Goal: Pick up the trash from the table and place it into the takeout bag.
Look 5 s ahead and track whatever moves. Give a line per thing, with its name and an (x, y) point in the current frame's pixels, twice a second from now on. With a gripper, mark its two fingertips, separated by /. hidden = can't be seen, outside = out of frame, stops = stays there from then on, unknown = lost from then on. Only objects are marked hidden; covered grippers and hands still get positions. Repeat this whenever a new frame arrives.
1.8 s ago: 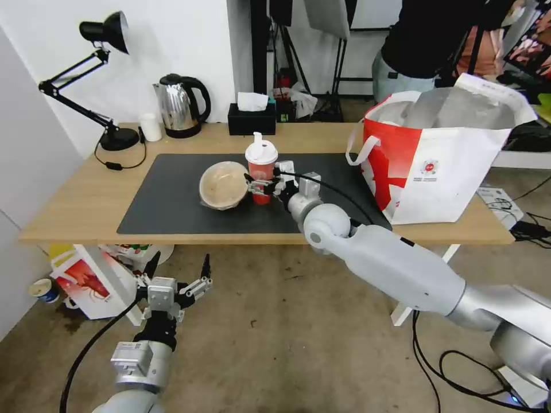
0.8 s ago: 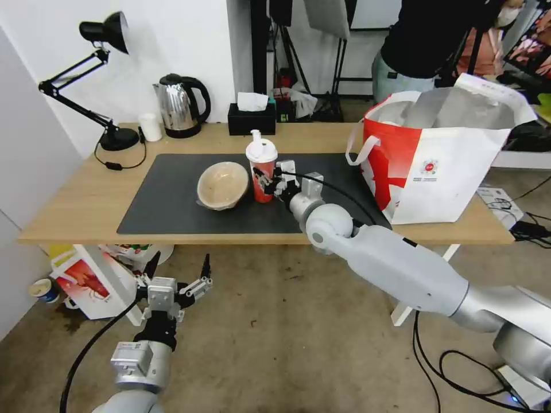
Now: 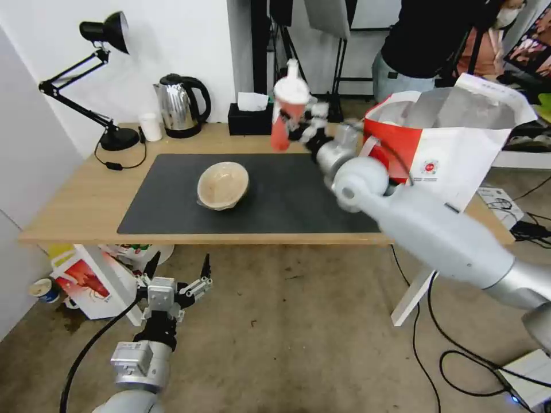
red cup with white lid: (288, 110) (363, 41) (402, 41) (428, 50) (434, 63) (442, 70) (442, 80) (436, 92) hidden hidden hidden
robot's right gripper: (284, 110)/(283, 110) (358, 40)/(356, 41) (407, 30)/(404, 30) (419, 56)/(417, 56) (424, 67)/(422, 67) (438, 70)/(436, 70) (433, 85)/(430, 85) (438, 88)/(424, 90) (455, 94)/(416, 104) (468, 94)/(421, 107) (466, 79)/(418, 92)

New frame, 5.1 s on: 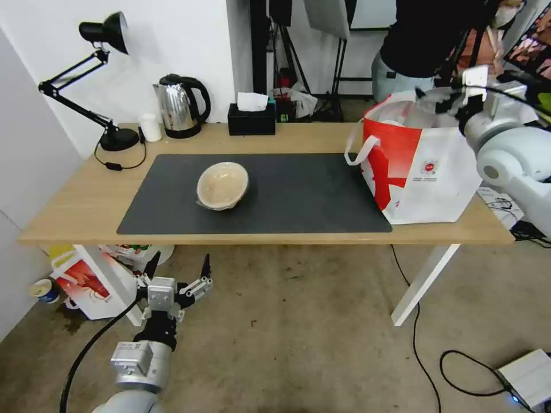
robot's right gripper: (461, 59)/(412, 71) (447, 22)/(394, 23) (386, 76)/(338, 76) (355, 118)/(310, 119) (344, 147)/(299, 151) (374, 183)/(322, 189) (381, 202)/(325, 209) (382, 222)/(328, 227) (386, 243)/(333, 245) (387, 252)/(336, 252) (384, 253)/(335, 252)

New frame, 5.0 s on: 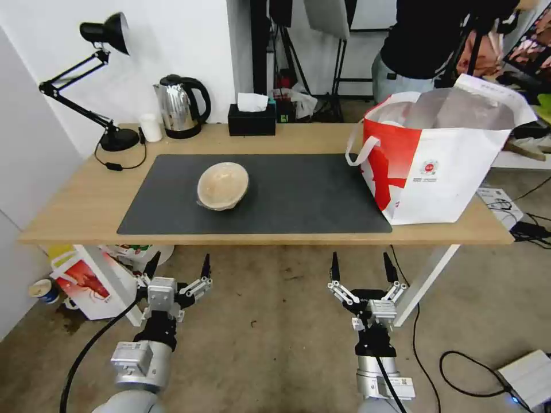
robot's left gripper: (161, 254)/(207, 256) (161, 254)/(207, 256) (161, 254)/(207, 256) (161, 254)/(207, 256) (161, 254)/(207, 256) (161, 253)/(207, 256) (154, 248)/(208, 245) (128, 257)/(186, 239) (121, 253)/(175, 231) (127, 240)/(170, 215) (153, 232)/(190, 211)
robot's right gripper: (384, 253)/(335, 252) (380, 254)/(333, 254) (376, 259)/(330, 259) stops

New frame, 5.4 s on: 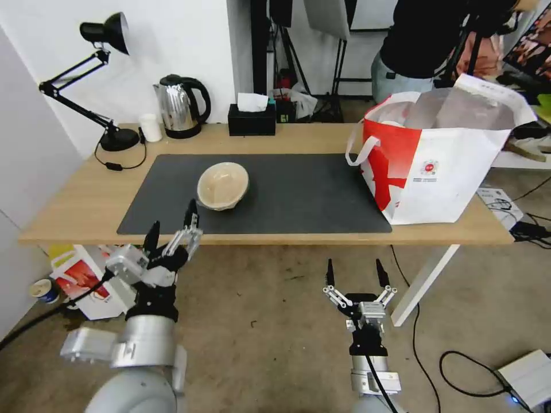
robot's left gripper: (161, 221)/(194, 201) (171, 192)/(198, 170) (177, 176)/(198, 151) (182, 168)/(198, 139) (188, 181)/(202, 150) (145, 194)/(168, 164) (157, 199)/(179, 169) (165, 204)/(187, 175) (173, 205)/(194, 177) (181, 204)/(201, 176) (185, 206)/(204, 178)

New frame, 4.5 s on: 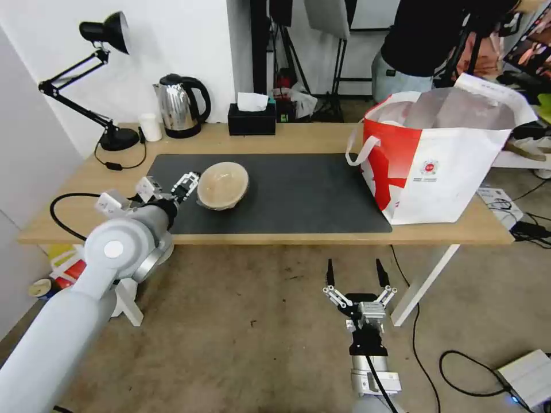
beige takeout bowl: (223, 186) (223, 186) (223, 186) (223, 186) (223, 186) (223, 186) (223, 186) (223, 186) (224, 185) (230, 181) (241, 182)
robot's left gripper: (181, 204)/(201, 176) (185, 206)/(204, 178) (193, 207)/(211, 179) (196, 205)/(214, 178) (198, 208)/(216, 181) (200, 209)/(217, 182) (205, 209)/(223, 182) (209, 209)/(227, 183) (212, 211)/(230, 185) (224, 203)/(231, 191) (226, 197)/(227, 196)

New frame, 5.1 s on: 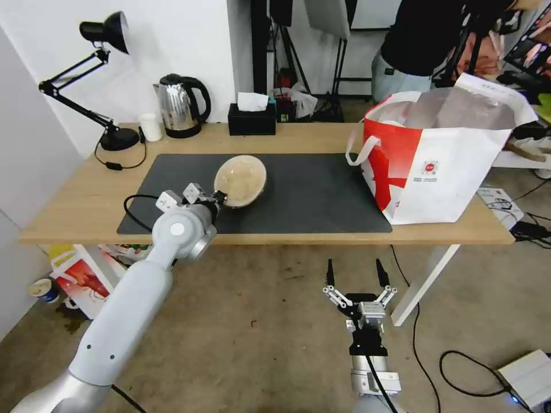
beige takeout bowl: (240, 182) (236, 168) (232, 138) (253, 98) (291, 60) (338, 35) (395, 32) (426, 39) (429, 57) (418, 77) (410, 91)
robot's left gripper: (226, 196)/(227, 196) (226, 192)/(227, 191) (214, 155)/(214, 154) (236, 112)/(236, 111) (273, 75)/(273, 74) (320, 51)/(320, 50) (370, 46)/(370, 46) (394, 56)/(395, 56) (399, 68)/(400, 67) (389, 86)/(390, 86) (380, 97)/(381, 97)

